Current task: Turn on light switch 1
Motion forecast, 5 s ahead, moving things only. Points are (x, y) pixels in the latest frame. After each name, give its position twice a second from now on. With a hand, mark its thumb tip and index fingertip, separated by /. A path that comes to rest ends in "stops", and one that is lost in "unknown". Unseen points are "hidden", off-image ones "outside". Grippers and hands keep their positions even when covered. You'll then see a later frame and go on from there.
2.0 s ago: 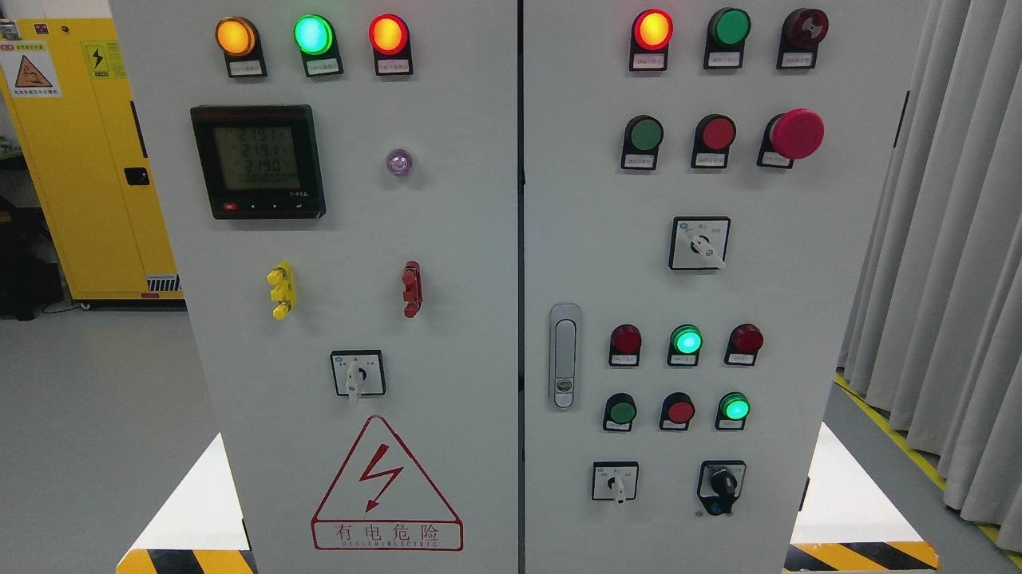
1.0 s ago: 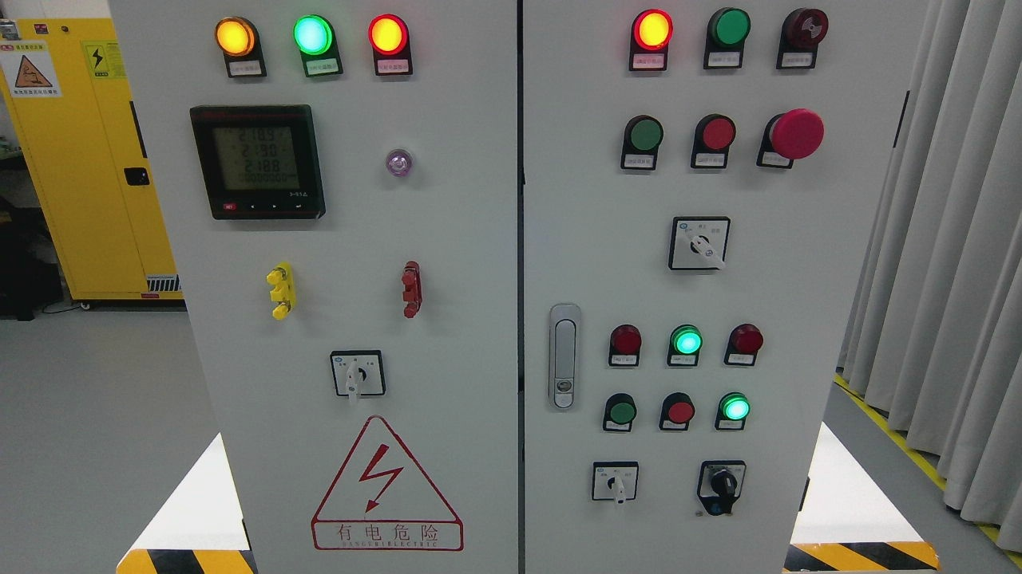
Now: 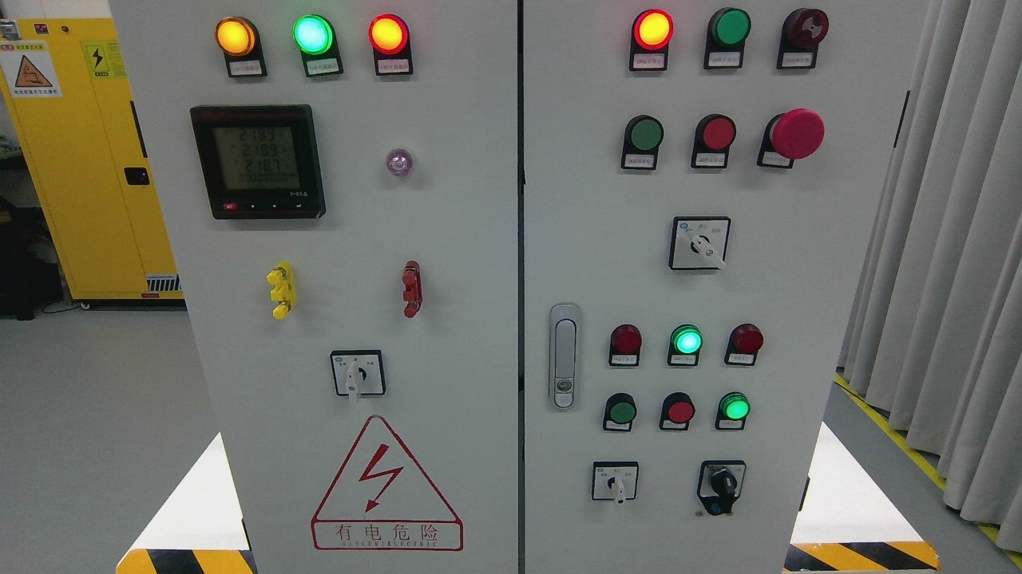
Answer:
grey robot hand: outside outside outside outside (323, 512)/(303, 511) (339, 472)/(322, 478) (351, 443)/(334, 453) (353, 429)/(335, 439) (355, 416)/(335, 426) (357, 404)/(335, 415) (358, 393)/(336, 406)

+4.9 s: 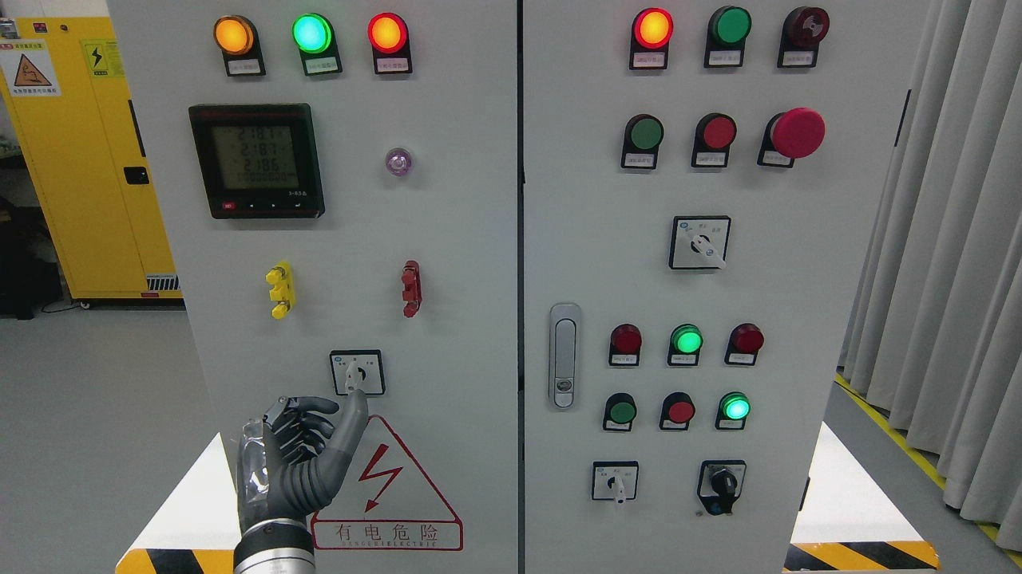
robot's left hand: (336, 418) (339, 415) (343, 413) (346, 411) (349, 409) (351, 406) stops

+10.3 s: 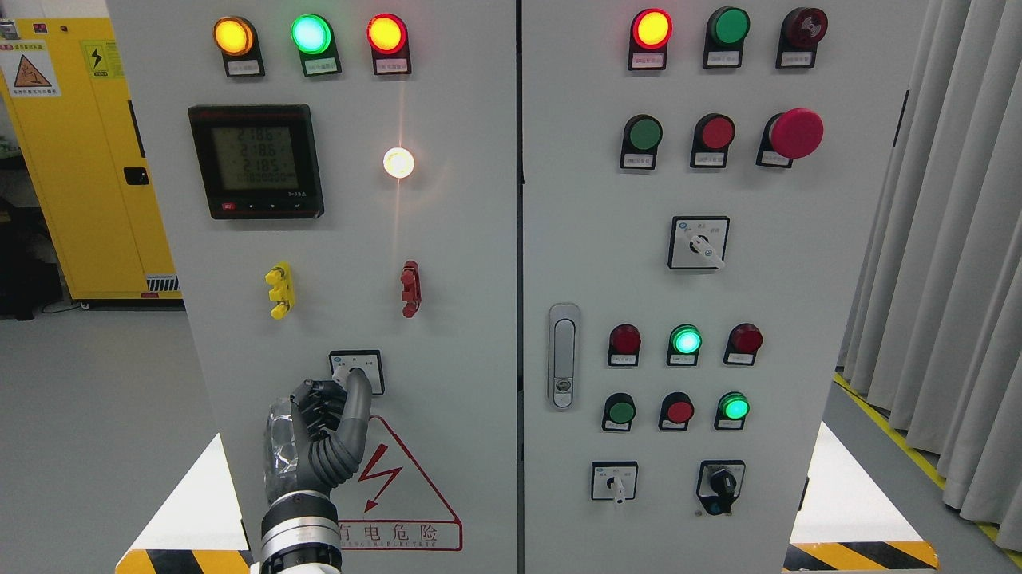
grey robot hand: (356, 371)/(343, 389) (358, 372)/(345, 390) (359, 373)/(347, 391) (355, 387)/(342, 404) (350, 400)/(337, 417) (347, 411)/(334, 427) outside outside outside outside outside

